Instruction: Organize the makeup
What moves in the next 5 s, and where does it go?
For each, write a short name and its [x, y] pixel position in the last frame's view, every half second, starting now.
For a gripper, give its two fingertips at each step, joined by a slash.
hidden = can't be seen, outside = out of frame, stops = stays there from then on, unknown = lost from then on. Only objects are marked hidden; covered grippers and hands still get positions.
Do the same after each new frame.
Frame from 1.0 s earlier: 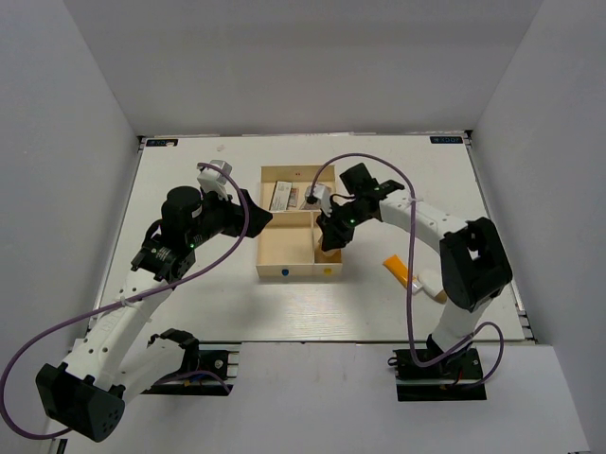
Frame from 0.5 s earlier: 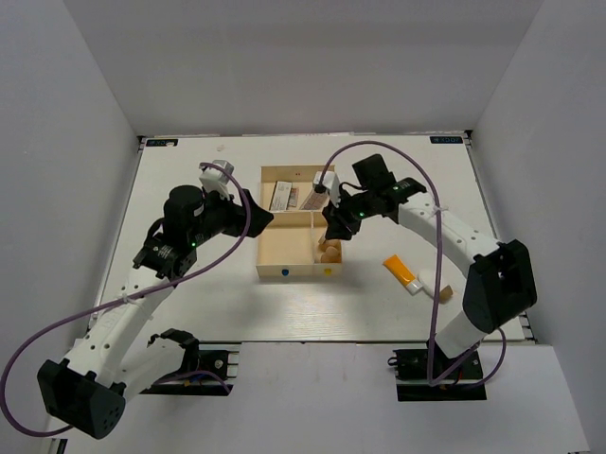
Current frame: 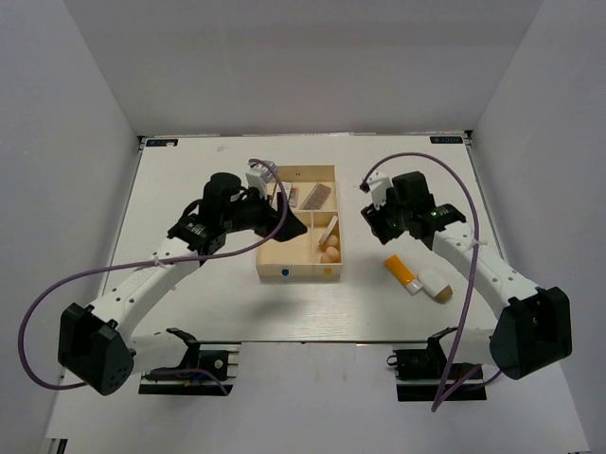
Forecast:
orange tube with white cap: [401, 273] [401, 273] [402, 273] [402, 273] [372, 239] [315, 216] [283, 239] [279, 257] stops
robot's left gripper: [288, 220]/[307, 228] [295, 224]/[318, 234] [287, 228]/[310, 240] [272, 225]/[298, 237] [251, 217]/[280, 226] [243, 215]/[274, 223] [241, 214]/[272, 221] [242, 214]/[273, 222] stops
robot's right gripper: [373, 232]/[387, 220] [391, 259]/[410, 244] [390, 269]/[407, 256] [394, 274]/[403, 267] [374, 232]/[379, 226] [289, 210]/[292, 204] [278, 229]/[286, 216] [306, 227]/[318, 209] [397, 268]/[420, 249] [418, 275]/[442, 257] [421, 284]/[447, 271]

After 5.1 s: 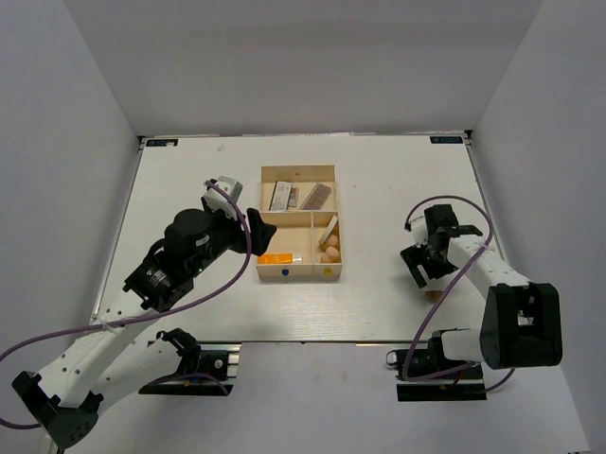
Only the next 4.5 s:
white bottle with tan cap: [434, 286] [434, 284] [431, 282] [391, 242] [310, 225] [290, 234] [287, 243] stops
robot's right gripper: [422, 285]/[448, 272] [422, 291]/[447, 281] [421, 291]/[440, 282] [384, 251]/[397, 237] [299, 233]/[306, 217] [284, 240]/[292, 224] [286, 251]/[295, 231] [287, 238]/[297, 216] [347, 222]/[366, 199] [376, 234]/[403, 216]

